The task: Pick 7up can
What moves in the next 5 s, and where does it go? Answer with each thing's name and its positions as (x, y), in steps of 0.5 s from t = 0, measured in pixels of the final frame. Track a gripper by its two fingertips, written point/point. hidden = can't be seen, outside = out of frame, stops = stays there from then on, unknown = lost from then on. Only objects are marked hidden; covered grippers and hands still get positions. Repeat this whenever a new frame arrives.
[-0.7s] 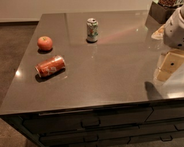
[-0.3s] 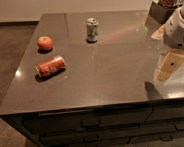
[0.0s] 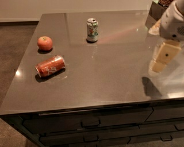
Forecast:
white and green 7up can: (92, 30) (92, 30) (92, 30) (92, 30) (92, 30) (92, 30) (92, 30) (92, 30) (91, 30) (90, 27) (89, 18)
robot gripper: (153, 74)/(149, 32) (133, 53)/(139, 21) (116, 39)/(126, 14) (102, 33)/(114, 11) (96, 34)/(107, 13) (89, 35)/(100, 15) (85, 36)/(96, 16) (84, 35)/(95, 17) (85, 34)/(93, 21) (86, 30)/(92, 22) (85, 21)/(91, 13)

